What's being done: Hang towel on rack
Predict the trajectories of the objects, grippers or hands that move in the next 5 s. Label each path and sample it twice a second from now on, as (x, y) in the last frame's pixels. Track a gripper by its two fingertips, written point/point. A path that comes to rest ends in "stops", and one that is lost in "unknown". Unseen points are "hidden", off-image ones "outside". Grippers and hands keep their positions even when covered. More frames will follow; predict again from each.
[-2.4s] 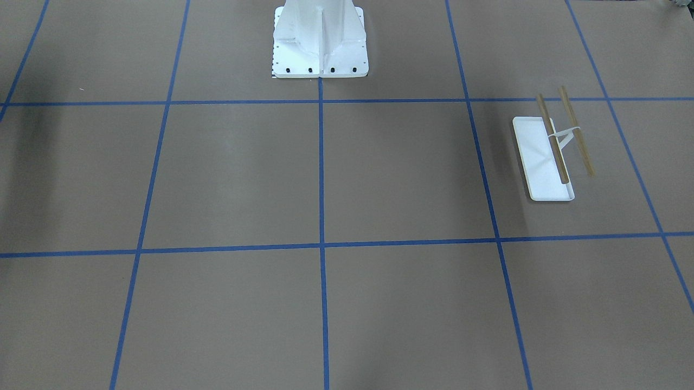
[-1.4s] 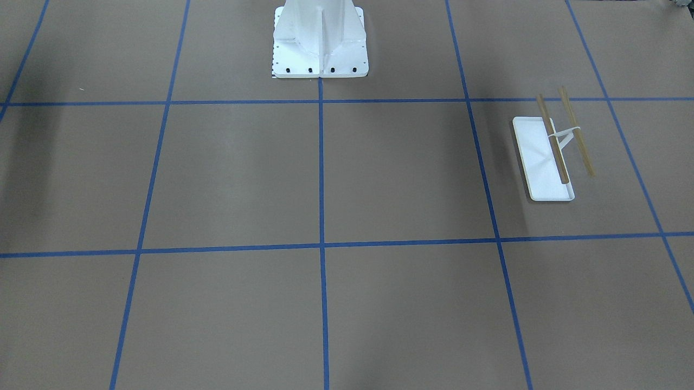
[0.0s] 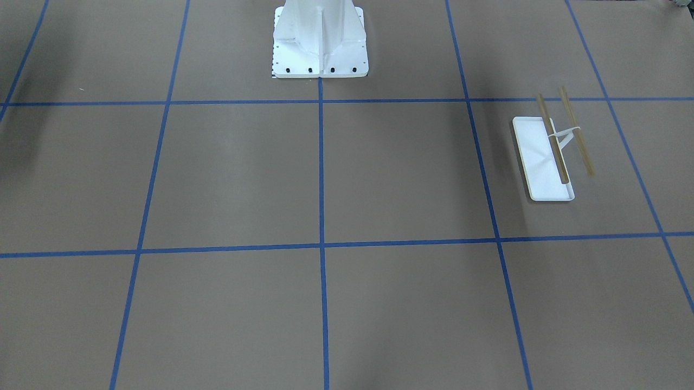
robot's left gripper: outside outside outside outside outside outside outside outside/(693, 114) outside/(686, 115) (683, 141)/(653, 137) (624, 165)/(599, 166)

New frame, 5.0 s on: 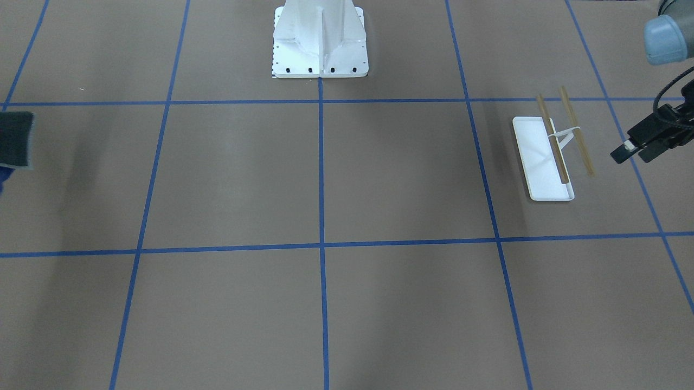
grey and blue towel: (7, 147) (94, 152) (144, 158) (191, 164) (237, 170) (253, 167) (264, 162) (274, 157) (276, 150) (278, 143) (279, 138)
robot's left gripper: (627, 164)/(602, 165) (541, 179)/(517, 182) (439, 176)/(419, 175) (387, 161)/(387, 175) (354, 131)/(359, 151) (327, 112)/(331, 133) (326, 113)/(331, 134) (326, 115)/(333, 134) (325, 116)/(333, 134) (322, 120)/(328, 134) (323, 128)/(323, 128)
robot's right gripper: outside (92, 131)/(91, 131) (161, 145)/(159, 145) (195, 146)/(193, 145) (226, 151)/(224, 150) (252, 155)/(250, 155) (257, 144)/(255, 144) (258, 131)/(256, 131) (262, 121)/(261, 121) (265, 117)/(263, 116) (264, 114)/(262, 114)

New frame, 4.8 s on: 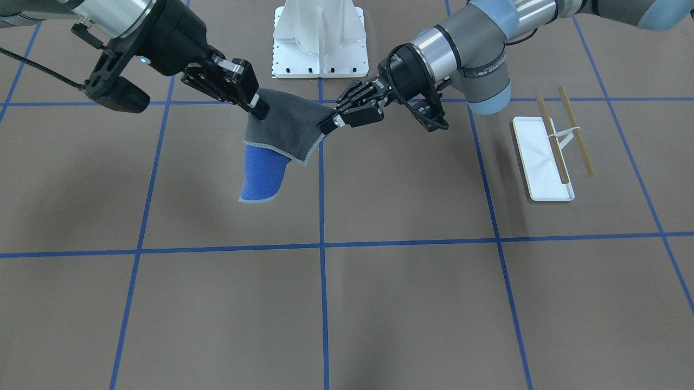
grey and blue towel: (280, 139) (289, 140) (355, 160) (393, 182) (437, 190) (485, 180) (525, 172) (564, 164) (579, 161) (573, 163) (566, 164)
robot's left gripper: (322, 125)/(324, 130) (325, 130)/(326, 130) (332, 138)/(332, 138) (374, 156)/(374, 155) (439, 162)/(438, 161) (518, 148)/(518, 147) (593, 140)/(593, 139) (632, 144)/(631, 143) (641, 143)/(641, 142) (651, 150)/(641, 140) (675, 156)/(653, 143)
robot's right gripper: (265, 115)/(263, 115) (261, 114)/(255, 114) (258, 117)/(226, 117) (234, 129)/(199, 130) (209, 143)/(175, 145) (177, 159)/(144, 158) (154, 172)/(122, 169) (155, 172)/(123, 169) (155, 171)/(124, 169) (151, 175)/(120, 172) (120, 187)/(87, 184)

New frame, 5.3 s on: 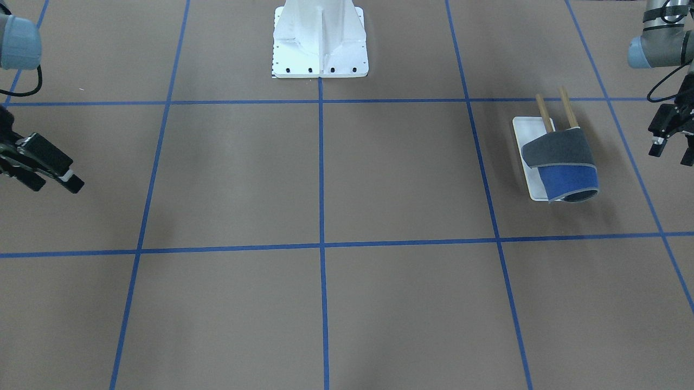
robot's left gripper: (684, 166)/(655, 157) outside/(678, 193) outside outside outside outside/(682, 138) stops
robot's right gripper: (80, 189)/(44, 188) (5, 178)/outside outside outside outside outside outside outside outside outside outside

